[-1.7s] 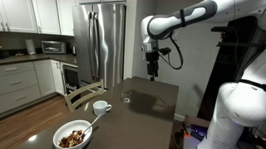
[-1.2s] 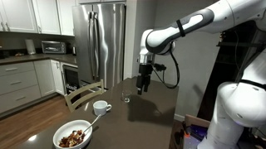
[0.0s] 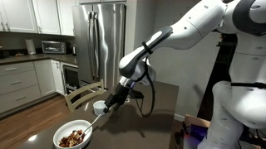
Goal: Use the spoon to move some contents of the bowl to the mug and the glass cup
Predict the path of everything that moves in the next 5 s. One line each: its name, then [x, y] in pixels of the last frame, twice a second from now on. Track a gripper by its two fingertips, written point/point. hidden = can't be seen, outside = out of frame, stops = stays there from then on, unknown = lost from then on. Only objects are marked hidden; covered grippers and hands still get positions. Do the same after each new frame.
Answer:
gripper: [115, 111]/[105, 112] [111, 113]/[101, 115] [106, 112]/[96, 111] [104, 116]/[94, 114] [101, 118]/[91, 114] [98, 122]/[87, 116] [95, 125]/[86, 121] [91, 125]/[87, 124] [90, 125]/[89, 124] [94, 125]/[88, 122] [99, 122]/[89, 118]

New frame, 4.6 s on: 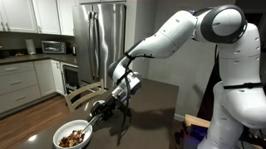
gripper: [95, 124]/[88, 121] [99, 122]/[89, 118] [97, 123]/[90, 120] [98, 124]/[91, 120] [97, 123]/[89, 119] [93, 122]/[87, 120] [91, 121]/[89, 120] [91, 121]/[89, 120] [93, 121]/[87, 118] [95, 121]/[86, 117] [95, 123]/[87, 119]

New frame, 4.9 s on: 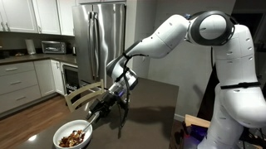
gripper: [94, 123]/[87, 119] [93, 125]/[89, 124] [92, 126]/[90, 125] [96, 127]/[90, 124] [99, 125]/[90, 122] [96, 121]/[89, 117] [94, 123]/[90, 121] [94, 124]/[90, 122] [96, 122]/[89, 118] [92, 121]/[86, 118] [90, 121]/[87, 120]

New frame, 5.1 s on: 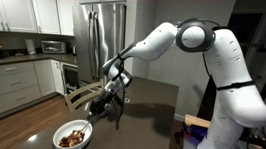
gripper: [90, 121]/[88, 120] [90, 119]/[88, 118] [89, 119]/[88, 118] [90, 119]/[88, 118] [92, 120]/[87, 117] [90, 120]/[89, 119] [93, 120]/[90, 118] [93, 120]/[91, 119] [91, 119]/[91, 118] [92, 118]/[91, 118] [92, 112]/[91, 112]

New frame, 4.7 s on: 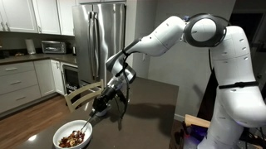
metal spoon: [86, 124] [87, 121] [89, 119] [91, 116] [94, 113] [93, 109] [92, 104] [95, 100] [100, 97] [104, 95] [105, 93]
spoonful of mixed nuts: [78, 135] [79, 133] [81, 131] [82, 128] [85, 125] [85, 120] [84, 115] [87, 110] [92, 105] [96, 103] [97, 101]
gripper: [92, 117]/[91, 117] [93, 110]/[93, 110] [95, 108]/[95, 108] [98, 108]/[98, 108] [101, 105]/[100, 104] [100, 102]/[100, 101] [101, 96]/[100, 96] [103, 93]/[103, 93] [108, 90]/[107, 90] [111, 89]/[111, 88] [112, 88]/[112, 88]

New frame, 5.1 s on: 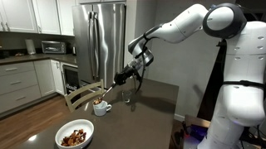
spoonful of mixed nuts: [98, 101] [100, 101] [102, 102] [103, 103] [103, 104] [103, 105] [102, 108] hidden hidden hidden hidden

